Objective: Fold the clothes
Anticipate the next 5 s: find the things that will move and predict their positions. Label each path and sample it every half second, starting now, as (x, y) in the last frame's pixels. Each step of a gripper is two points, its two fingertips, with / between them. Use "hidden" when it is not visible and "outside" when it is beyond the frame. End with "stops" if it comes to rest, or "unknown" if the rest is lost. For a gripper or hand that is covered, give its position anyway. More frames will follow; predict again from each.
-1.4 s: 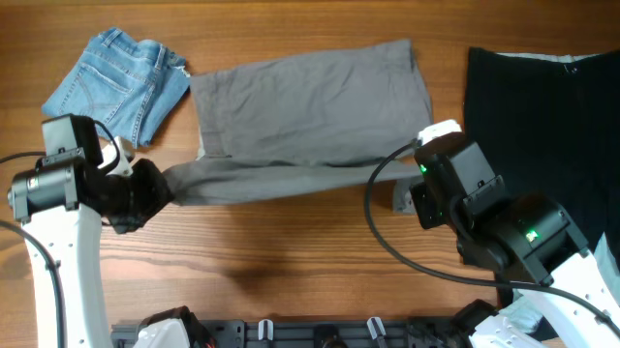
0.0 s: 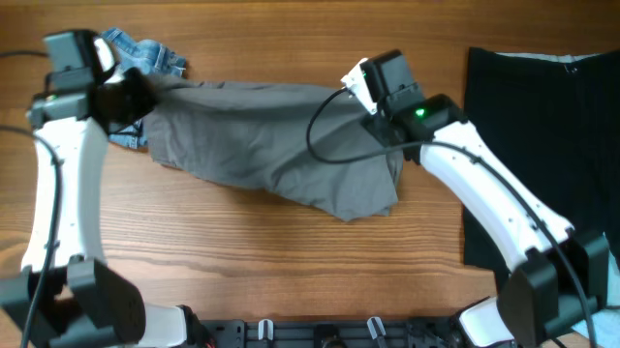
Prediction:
gray shorts: (279, 143) (275, 149) (270, 155) (270, 158) (275, 158) (277, 154) (278, 168) (267, 175) (272, 170) stops
robot's left gripper: (149, 96)/(150, 96) (152, 115)/(152, 115) (103, 144)/(103, 144) (120, 118)/(120, 118) (152, 101)/(152, 101) (116, 137)/(116, 137) (104, 159)/(104, 159) (112, 139)/(112, 139) (145, 104)/(147, 103) (123, 139)/(165, 113) (126, 162)/(169, 137)
robot's right gripper: (390, 105)/(390, 105) (402, 122)/(402, 122) (377, 188)/(377, 188) (375, 155)/(376, 154) (387, 139)/(388, 139) (401, 157)/(401, 157) (387, 194)/(388, 193) (364, 183)/(364, 183) (376, 156)/(382, 150) (381, 152)/(421, 136) (357, 159)/(383, 159)

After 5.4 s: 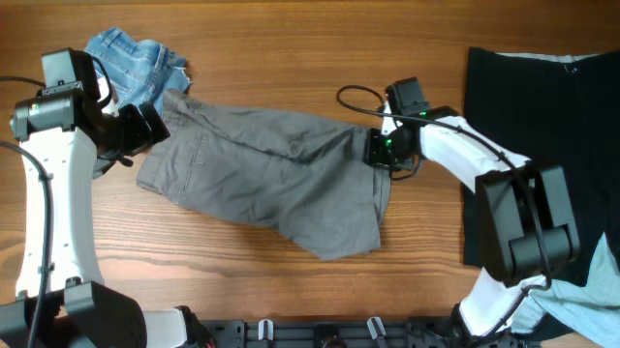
gray shorts: (275, 172) (301, 165) (310, 162) (310, 162) (309, 168) (307, 179) (305, 182) (305, 180) (308, 178) (307, 180) (274, 186)
robot's left gripper: (117, 158)/(163, 133) (123, 155)/(169, 132) (137, 138)/(178, 123) (180, 152)/(208, 146) (214, 158)/(215, 158) (198, 187)/(199, 187) (178, 188)/(217, 174) (175, 187)/(211, 169) (165, 173)/(199, 157) (212, 183)/(212, 183) (160, 154)/(160, 154)
robot's right gripper: (367, 160)/(373, 162) (420, 131)/(425, 133) (408, 119)/(436, 128) (388, 132)/(415, 139) (388, 134)/(416, 141) (369, 146)/(374, 145) (312, 144)/(313, 144) (332, 115)/(334, 116) (378, 125)/(393, 127) (381, 136)/(396, 138) (381, 139)/(396, 142)

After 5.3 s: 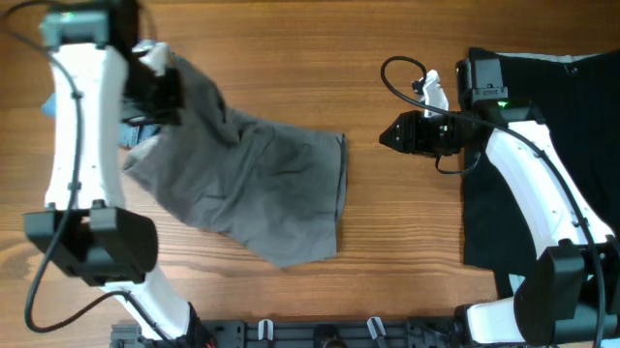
gray shorts: (242, 172) (291, 184) (294, 185) (294, 185) (294, 185) (294, 185) (298, 186) (302, 188) (310, 185) (307, 175) (306, 171)
robot's left gripper: (179, 122)/(180, 122) (283, 132)/(283, 132) (292, 173)/(340, 181) (239, 133)/(266, 132) (229, 153)/(259, 148) (245, 187)/(267, 183) (227, 179)/(257, 173) (248, 175)/(252, 174) (257, 239)/(295, 218) (258, 208)/(281, 183) (236, 183)/(262, 154)
robot's right gripper: (381, 139)/(396, 142) (386, 143)/(401, 146) (387, 144)/(404, 147) (341, 159)/(346, 157) (349, 177)/(349, 177) (352, 179)/(352, 179) (363, 187)/(364, 187) (370, 164)/(371, 164) (371, 166)/(372, 166) (368, 161)/(371, 161) (352, 158)/(356, 158)

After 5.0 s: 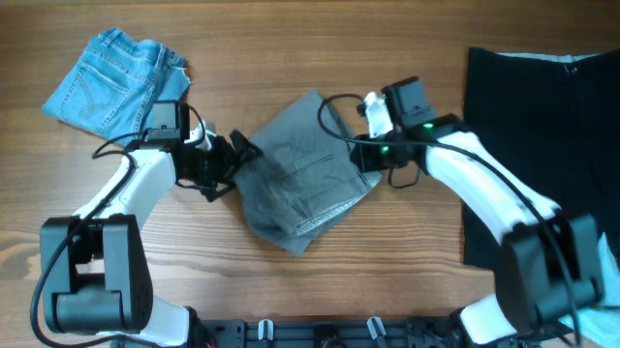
gray shorts: (306, 171) (304, 171) (306, 171) (289, 159) (205, 97) (140, 35) (134, 66) (133, 76) (134, 80) stops
robot's left gripper: (236, 183)/(262, 154) (243, 217)/(268, 186) (278, 202)/(299, 176) (281, 195)/(281, 194) (187, 69)/(187, 68) (126, 51)/(129, 45) (74, 133)/(79, 95) (70, 78)/(71, 78) (138, 117)/(143, 111) (80, 82)/(130, 63) (65, 171)/(134, 153)
robot's right gripper: (352, 158)/(356, 158) (347, 177)/(349, 177) (346, 177)/(348, 177) (350, 186)/(350, 186) (365, 168)/(365, 168) (368, 177)/(368, 177) (369, 178)/(369, 178) (369, 177)/(370, 177) (369, 175)/(369, 175) (398, 144)/(411, 140) (420, 169)/(477, 148)

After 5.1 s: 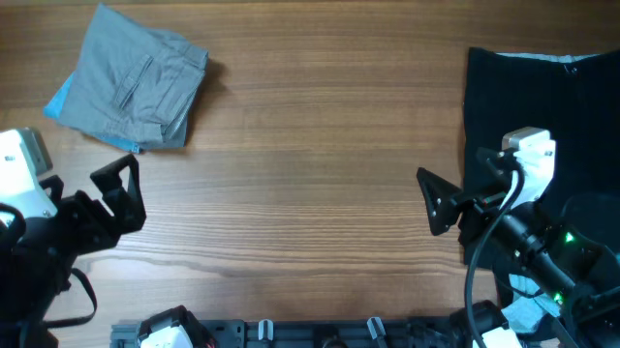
robot's left gripper: (63, 176)/(134, 158) (62, 179)/(133, 161) (62, 179)/(133, 161) (62, 179)/(133, 161) (62, 179)/(133, 161) (63, 178)/(134, 161) (101, 143)/(176, 150) (133, 142)/(201, 158) (170, 175)/(225, 191) (188, 182)/(235, 194) (188, 182)/(235, 194)
robot's right gripper: (419, 172)/(476, 152) (421, 181)/(478, 163) (423, 167)/(485, 137) (413, 197)/(465, 176) (406, 193)/(453, 176) stops

